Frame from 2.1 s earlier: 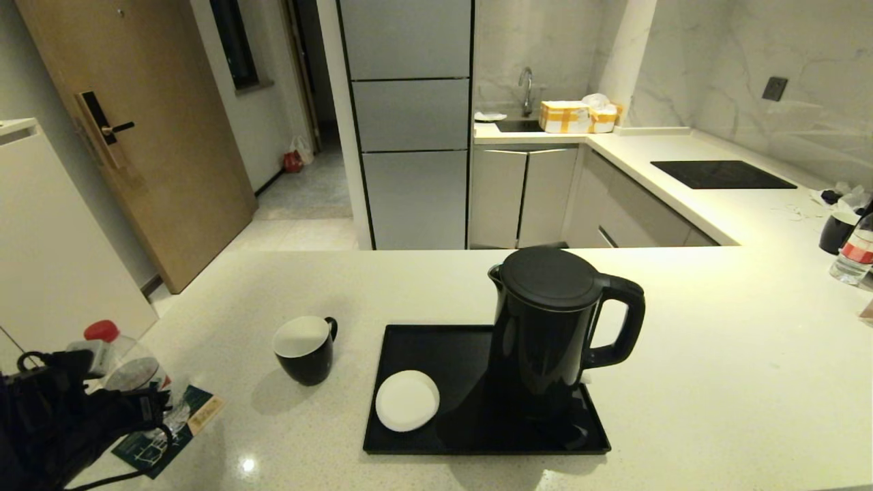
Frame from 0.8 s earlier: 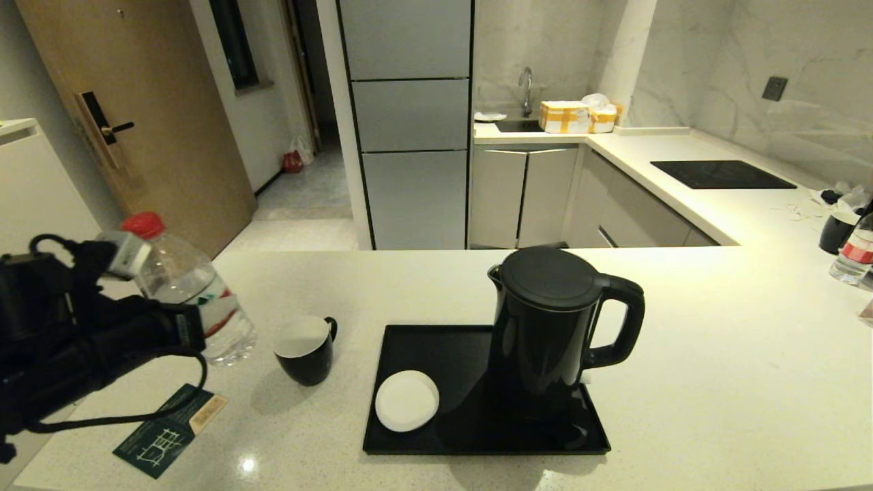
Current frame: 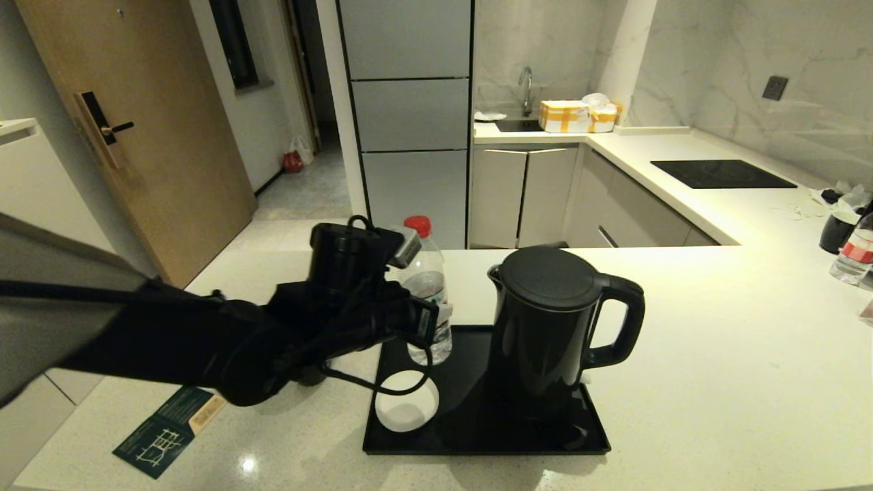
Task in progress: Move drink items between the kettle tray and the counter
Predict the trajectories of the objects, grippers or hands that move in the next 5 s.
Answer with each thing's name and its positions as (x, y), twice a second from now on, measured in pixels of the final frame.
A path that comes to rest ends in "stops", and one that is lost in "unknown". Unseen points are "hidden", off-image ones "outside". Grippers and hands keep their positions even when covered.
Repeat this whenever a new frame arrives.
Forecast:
clear water bottle with red cap: (426, 293) (442, 305) (457, 312) (457, 319) (455, 321) stops
robot's left gripper: (425, 301) (445, 307) (456, 314) (458, 321) (455, 328) (444, 336) (386, 313) (210, 409) (213, 480) (263, 438) (280, 393)

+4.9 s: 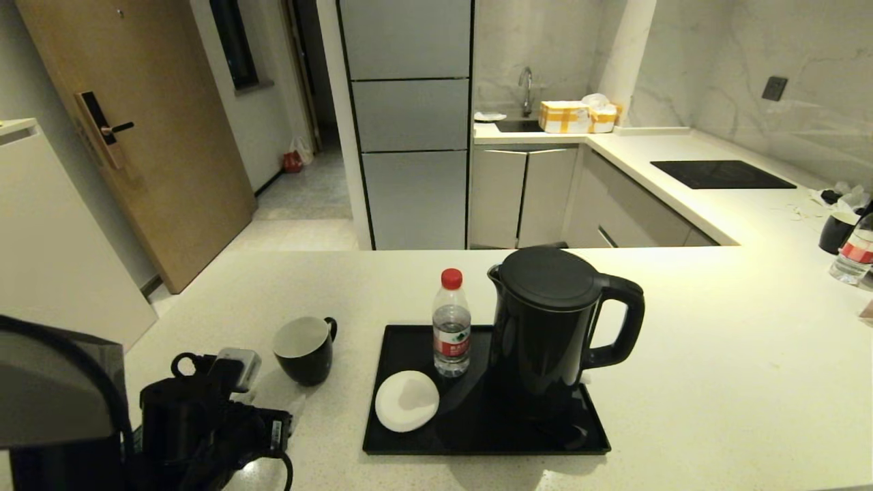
black mug with white interior: (306, 351) (306, 350) (308, 349) (310, 348) (312, 347) (313, 346) (314, 346) (314, 344) (315, 341) (321, 335) (351, 340)
robot's left gripper: (272, 403) (300, 384) (303, 377) (304, 369) (310, 359) (312, 353) (313, 353) (313, 350) (311, 353) (316, 343) (344, 352)

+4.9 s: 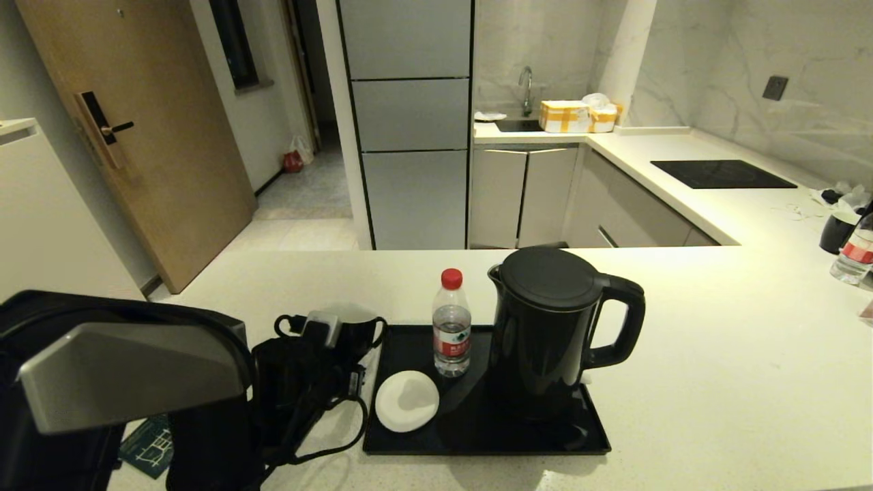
black mug with white interior: (348, 338) (374, 354) (400, 370) (406, 369) (401, 383) (424, 393) (448, 404) (469, 413) (469, 413) (462, 405) (460, 405)
round white saucer: (406, 401) (410, 402) (413, 404) (419, 405) (419, 404) (420, 404) (421, 405) (421, 405) (420, 405) (333, 343) (280, 337)
robot's left gripper: (342, 350) (367, 372) (390, 389) (397, 388) (391, 414) (391, 432) (393, 437) (394, 437) (389, 428) (298, 351) (238, 347)

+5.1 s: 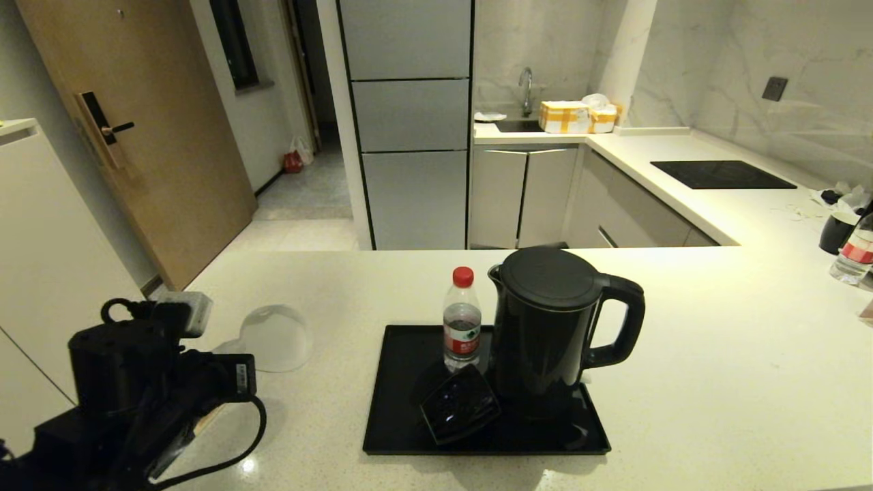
round white saucer: (274, 338) (320, 355) (369, 385) (386, 402) (362, 397) stops
robot's left gripper: (233, 349) (265, 363) (357, 366) (398, 390) (281, 339) (27, 350) outside outside outside outside outside

